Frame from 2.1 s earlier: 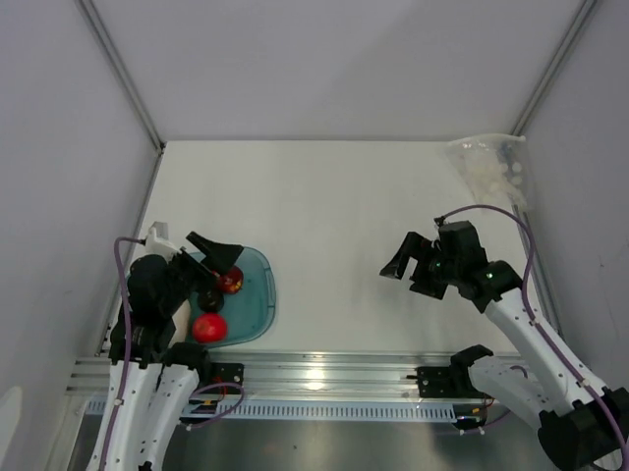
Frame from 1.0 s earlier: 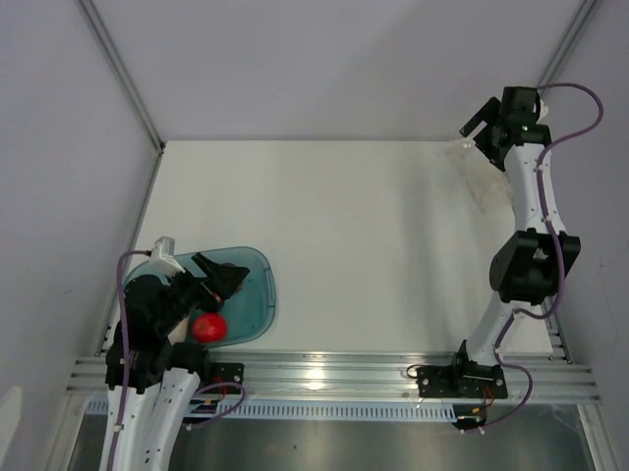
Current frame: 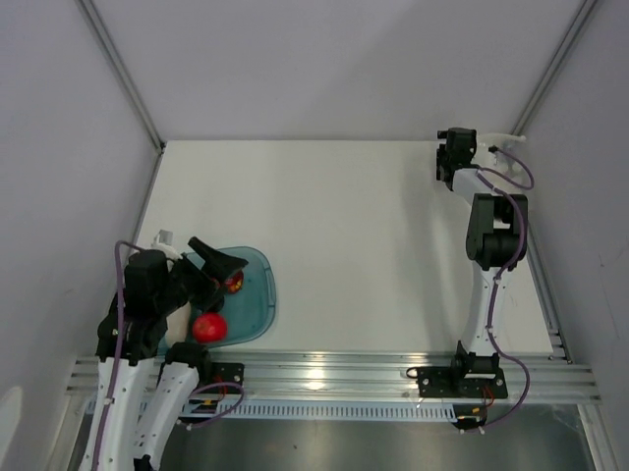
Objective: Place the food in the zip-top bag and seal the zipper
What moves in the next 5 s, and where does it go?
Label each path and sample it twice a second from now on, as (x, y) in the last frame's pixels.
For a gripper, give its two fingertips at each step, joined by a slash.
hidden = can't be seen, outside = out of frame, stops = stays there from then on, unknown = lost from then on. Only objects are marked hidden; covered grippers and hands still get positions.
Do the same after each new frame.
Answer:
clear zip-top bag: (493, 170) (493, 170) (493, 170) (464, 178) (417, 217) (392, 243) (395, 248) (397, 250) (397, 250) (399, 249) (389, 246)
robot's left gripper: (228, 285)/(245, 261) (234, 273)/(253, 247) (233, 259)/(254, 234) (236, 269)/(257, 245) (239, 281)/(258, 258) (243, 280)/(261, 255) (241, 282)/(260, 258) (240, 287)/(260, 263) (241, 287)/(261, 263) (236, 292)/(258, 268) (224, 295)/(248, 269)
robot's right gripper: (443, 136)/(442, 164) (459, 137)/(455, 164) (472, 157)/(472, 157) (430, 169)/(430, 169) (393, 224)/(393, 224) (383, 262)/(403, 268) (353, 273)/(386, 263) (374, 258)/(395, 245) (377, 258)/(391, 248) (387, 253)/(387, 253) (377, 240)/(377, 240)

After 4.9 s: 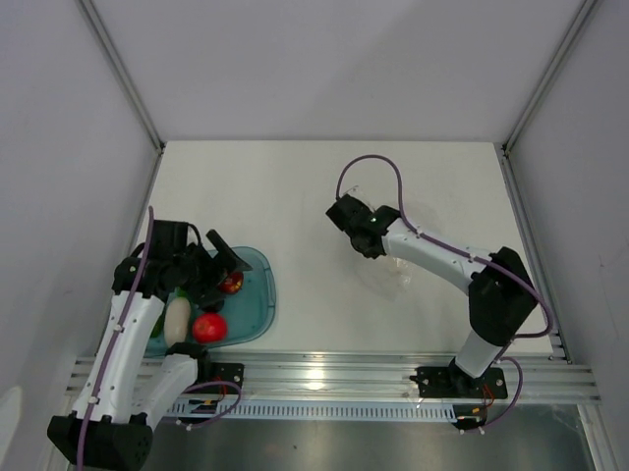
clear zip-top bag: (395, 247) (363, 239) (372, 239) (376, 237) (379, 236) (376, 237) (373, 241) (354, 247) (350, 249) (367, 251) (359, 249)
dark red apple: (227, 279) (227, 279) (227, 279) (227, 279) (228, 277) (229, 273) (242, 254) (306, 227) (324, 235) (315, 254) (323, 250)
robot's left gripper: (225, 294)/(249, 268) (211, 296)/(238, 271) (214, 286)/(237, 260) (218, 284)/(237, 261) (218, 286)/(237, 264) (220, 283)/(238, 266) (232, 262)/(252, 246) (300, 235)/(312, 233) (317, 244)/(328, 242) (305, 263)/(322, 258) (306, 256)/(331, 252)
robot's right gripper: (381, 243)/(381, 243) (370, 230)/(370, 230) (380, 232)/(380, 232) (393, 229)/(393, 229) (394, 228)/(394, 228) (390, 231)/(390, 231) (375, 232)/(375, 232) (346, 238)/(346, 238) (337, 242)/(337, 242) stops

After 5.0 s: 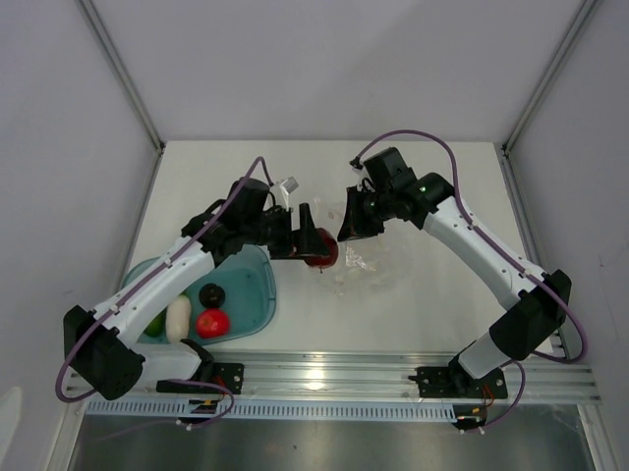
clear zip-top bag: (361, 249) (345, 247) (349, 249) (348, 252) (349, 252) (348, 253) (349, 254) (346, 256) stops
dark red apple: (319, 248) (357, 268) (359, 271) (359, 273) (361, 274) (361, 276) (361, 276) (360, 277) (360, 277) (362, 277) (366, 276)
dark purple round fruit: (211, 295) (211, 295) (211, 295) (211, 295) (212, 294) (216, 291) (230, 274) (298, 223) (333, 239) (332, 256) (339, 259)
robot's left gripper: (307, 256)/(330, 252) (283, 249)/(313, 245) (217, 282)/(247, 262) (202, 302)/(230, 279) (204, 302)/(230, 280) (212, 302)/(226, 289) (219, 290)/(235, 275) (299, 231)/(310, 225) (334, 245)/(346, 245) (315, 265)/(343, 261) (293, 246)/(323, 243)
robot's right gripper: (339, 239)/(339, 239) (341, 236)/(341, 236) (345, 239)/(345, 239) (349, 243)/(349, 243) (352, 242)/(352, 242) (354, 245)/(354, 245) (353, 245)/(353, 245) (346, 251)/(346, 251) (345, 249)/(345, 249) stops

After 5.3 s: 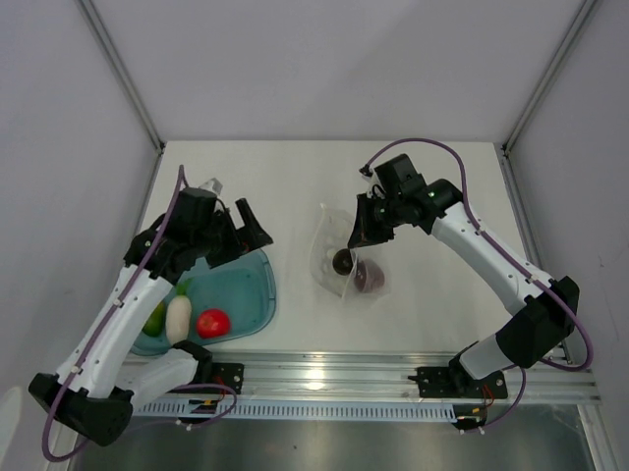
clear zip-top bag: (347, 258) (347, 259) (348, 260) (348, 260) (348, 260) (348, 261) (353, 261) (357, 263) stops
dark red apple: (369, 276) (369, 277) (369, 278) (369, 278) (369, 278) (370, 278) (374, 278) (378, 280) stops
dark purple round fruit: (344, 261) (344, 263) (344, 264) (344, 265) (344, 265) (345, 266) (347, 266) (352, 267) stops
red tomato: (212, 323) (212, 323) (212, 323) (212, 323) (214, 323) (218, 322) (224, 319) (254, 292) (290, 260) (319, 251) (332, 262)
robot's left gripper: (240, 254)/(271, 240) (205, 311)/(236, 288) (197, 329)/(228, 305) (197, 335)/(227, 311) (204, 337)/(232, 315) (211, 337)/(235, 317) (217, 334)/(240, 314) (231, 300)/(252, 279) (282, 268)/(302, 258) (320, 257)/(339, 252) (325, 271)/(347, 264)
robot's right gripper: (349, 245)/(349, 245) (348, 246)/(348, 246) (348, 249)/(348, 249) (349, 250)/(349, 250) (350, 249)/(350, 249) (351, 249)/(351, 249) (355, 249)/(355, 249) (364, 259)/(364, 259) (360, 256)/(360, 256) (352, 254)/(352, 254) (351, 247)/(351, 247)

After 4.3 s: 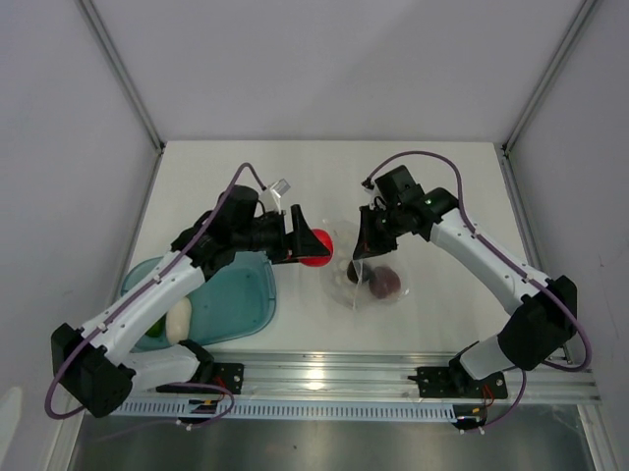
red tomato: (314, 247) (327, 258) (340, 269) (349, 277) stops
white radish with green leaves: (179, 314) (179, 314) (179, 314) (179, 314) (179, 314) (179, 314) (179, 314) (180, 314) (187, 313) (193, 310) (204, 287)
robot's left gripper: (310, 258)/(329, 253) (329, 266)/(348, 259) (318, 263)/(343, 259) (253, 239)/(283, 229) (191, 289)/(218, 264) (170, 309)/(192, 281) (162, 316)/(183, 289) (162, 321)/(182, 296) (172, 320)/(190, 298) (181, 312)/(193, 299) (194, 286)/(205, 272)

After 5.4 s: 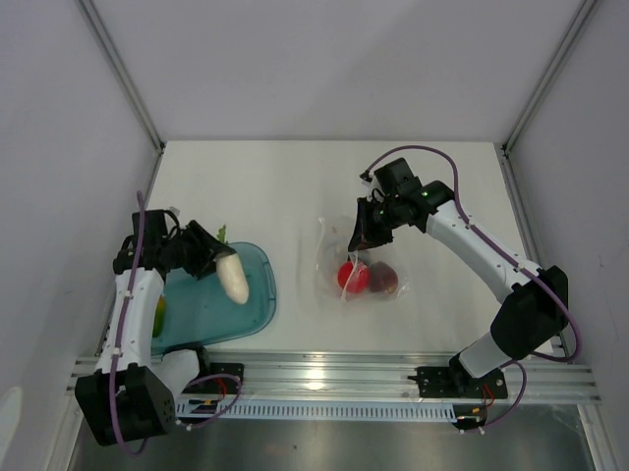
clear zip-top bag: (358, 262) (355, 262) (342, 269) (337, 270) (342, 269) (345, 270) (346, 269) (350, 266) (358, 261) (351, 250) (352, 251)
dark red apple: (382, 278) (380, 279) (363, 280) (360, 282) (366, 279) (369, 276) (372, 274) (375, 272) (383, 268) (357, 286) (356, 277)
dark purple round fruit: (359, 262) (357, 263) (339, 260) (341, 262) (347, 261) (348, 259) (350, 256) (355, 254) (363, 252) hidden (348, 247)
red tomato: (354, 277) (350, 277) (336, 277) (333, 274) (340, 273) (343, 275) (346, 273) (350, 271) (359, 268) (339, 265) (345, 256)
white radish with green leaves: (230, 271) (271, 241) (305, 233) (322, 244) (323, 254) (324, 261) (329, 265) (333, 260) (341, 256) (350, 255) (361, 256)
robot's left gripper: (224, 264)/(233, 252) (270, 231)/(278, 221) (305, 220)/(315, 213) (322, 236)/(333, 230) (322, 243)/(333, 238) (316, 254)/(337, 248) (308, 256)/(334, 248) (299, 261)/(323, 256) (320, 271)/(320, 271) (338, 247)/(338, 247) (326, 261)/(329, 260)
robot's right gripper: (349, 249)/(349, 249) (347, 248)/(347, 248) (338, 241)/(338, 241) (338, 236)/(338, 236) (340, 234)/(340, 234) (339, 235)/(339, 235) (339, 235)/(339, 235) (343, 232)/(343, 232) (351, 230)/(351, 230) (373, 223)/(373, 223) (374, 236)/(374, 236)

